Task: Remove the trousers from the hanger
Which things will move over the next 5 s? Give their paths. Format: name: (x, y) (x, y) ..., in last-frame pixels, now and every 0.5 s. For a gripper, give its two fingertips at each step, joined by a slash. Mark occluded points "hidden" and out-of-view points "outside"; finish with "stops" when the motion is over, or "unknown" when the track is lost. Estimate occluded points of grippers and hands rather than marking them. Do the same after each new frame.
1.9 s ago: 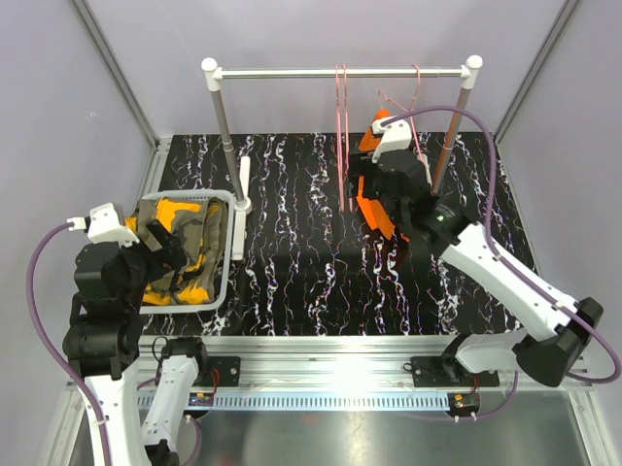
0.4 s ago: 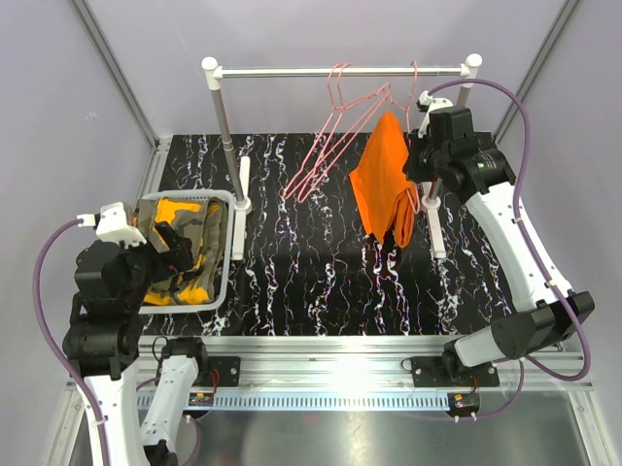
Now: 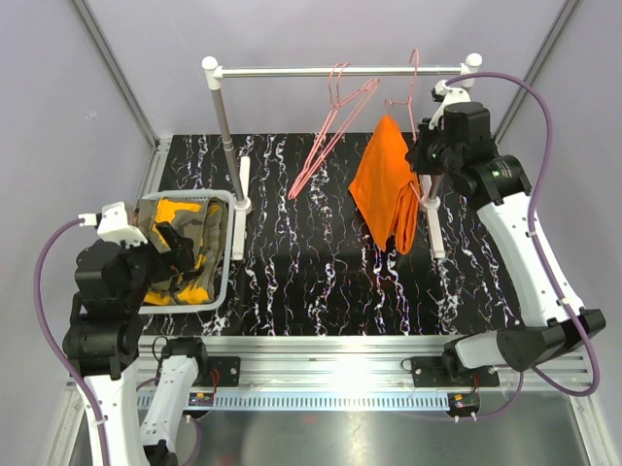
orange trousers: (386, 186) (386, 180) (385, 156) (392, 164) (404, 190) (407, 195) (408, 197) (406, 225) (385, 222) (318, 188) (252, 194)
pink wire hanger: (406, 133) (409, 125) (415, 111) (438, 133) (459, 175) (474, 193) (471, 192) (448, 201) (432, 215) stops
pink wire hanger: (337, 130) (343, 136) (339, 134) (342, 135) (342, 138) (344, 139) (346, 139) (345, 139) (345, 136) (347, 132) (347, 132)
robot's left gripper: (152, 250)/(191, 239) (168, 229)/(204, 220) (226, 215)/(262, 219) (346, 225)/(381, 259) (407, 216)/(442, 252) (431, 221)/(439, 230) (430, 223)/(432, 224) (410, 214)/(411, 215) (375, 177)/(376, 177) (289, 120)/(291, 121) (128, 125)/(130, 125)
robot's right gripper: (410, 156)/(410, 156) (415, 144)/(415, 144) (419, 133)/(419, 133) (443, 162)/(443, 162) (468, 207)/(468, 207) (482, 225)/(482, 225) (479, 225)/(479, 225) (456, 221)/(456, 221) (438, 246)/(438, 246) (436, 249)/(436, 249) (443, 245)/(443, 245)

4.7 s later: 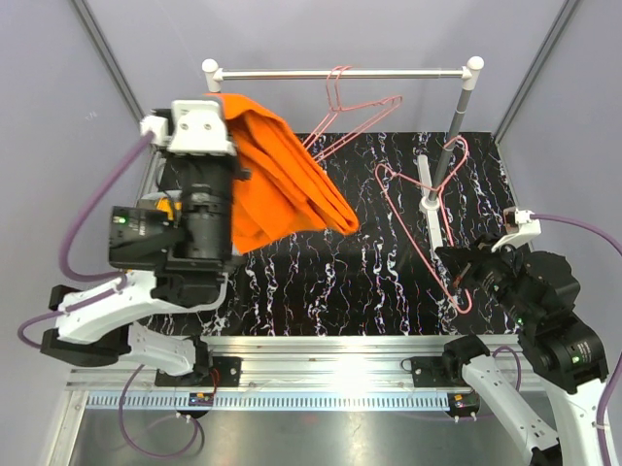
orange trousers: (274, 178) (234, 208) (193, 239) (172, 254) (180, 246) (182, 244) (181, 244) (183, 246) stops
robot's left gripper: (217, 105)/(218, 105) (92, 163)/(94, 163) (147, 215)/(147, 215) (183, 199)/(184, 199) (166, 176)/(203, 181) (164, 250)/(195, 226) (142, 283)/(168, 255) (121, 224)/(152, 196) (178, 223)/(209, 211) (181, 215)/(213, 209) (166, 219)/(200, 204)

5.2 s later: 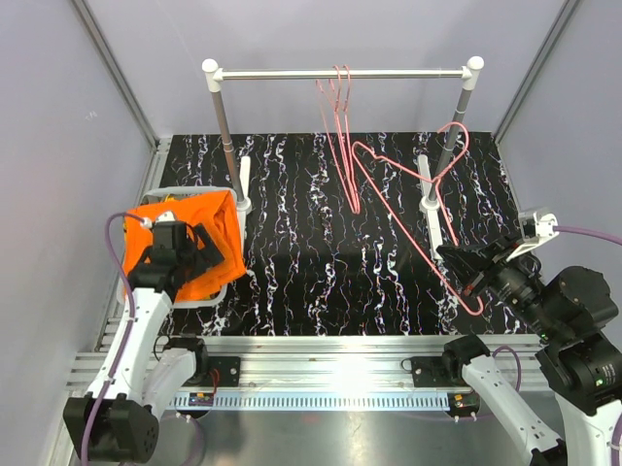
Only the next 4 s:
pink wire hanger: (425, 211) (425, 211) (437, 199) (436, 166) (410, 138) (374, 140) (356, 135) (363, 134) (366, 132)
robot's left gripper: (189, 273)/(218, 255) (186, 277)/(212, 255) (176, 272)/(204, 249) (139, 239)/(177, 220) (115, 260)/(160, 246) (112, 267)/(159, 255) (122, 264)/(167, 254) (114, 277)/(160, 269) (120, 281)/(166, 275)
robot's right gripper: (440, 245)/(440, 245) (440, 245)/(440, 245) (449, 234)/(449, 234) (444, 188)/(444, 188) (419, 154)/(419, 154) (375, 170)/(375, 170) (365, 178)/(403, 173) (436, 224)/(477, 220) (474, 248)/(517, 245)

